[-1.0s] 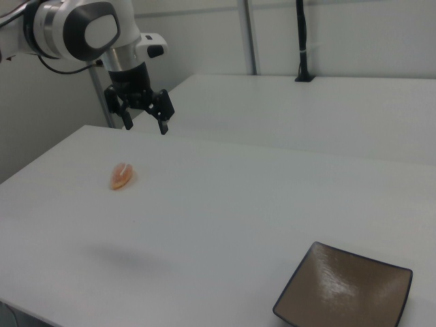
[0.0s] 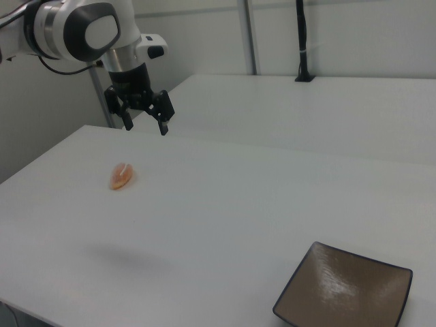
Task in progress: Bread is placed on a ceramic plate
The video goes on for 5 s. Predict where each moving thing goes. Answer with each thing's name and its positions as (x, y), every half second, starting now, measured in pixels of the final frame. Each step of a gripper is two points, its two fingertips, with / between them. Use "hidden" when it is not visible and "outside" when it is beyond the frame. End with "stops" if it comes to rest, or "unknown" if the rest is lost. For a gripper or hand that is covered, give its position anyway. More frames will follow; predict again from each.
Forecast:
oval bread roll: (121, 176) (121, 176) (121, 176) (121, 176) (121, 176) (121, 176) (121, 176) (123, 165) (125, 147) (134, 135) (165, 140)
gripper: (164, 133)/(132, 129) (157, 125)/(125, 122) (142, 116)/(113, 114) (134, 134)/(108, 132) (133, 155)/(108, 155) (133, 167)/(109, 167) (135, 174)/(112, 174) (131, 175)/(118, 175) (129, 154)/(119, 155) (137, 129)/(126, 129) (152, 117)/(141, 116)

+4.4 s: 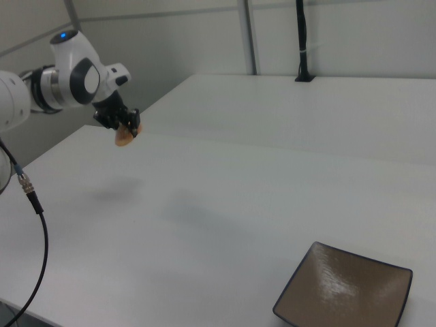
oval bread roll: (127, 134) (158, 139) (189, 144) (228, 169) (278, 221) (328, 274) (330, 291) (332, 298) (335, 300) (338, 301) (339, 301)
gripper: (136, 134)/(126, 134) (148, 117)/(137, 116) (180, 132)/(167, 131) (243, 172)/(226, 171) (311, 228)/(292, 227) (345, 278)/(325, 276) (346, 297)/(324, 294) (350, 301)/(317, 296) (355, 291)/(310, 285) (316, 223)/(271, 218) (242, 161)/(206, 151)

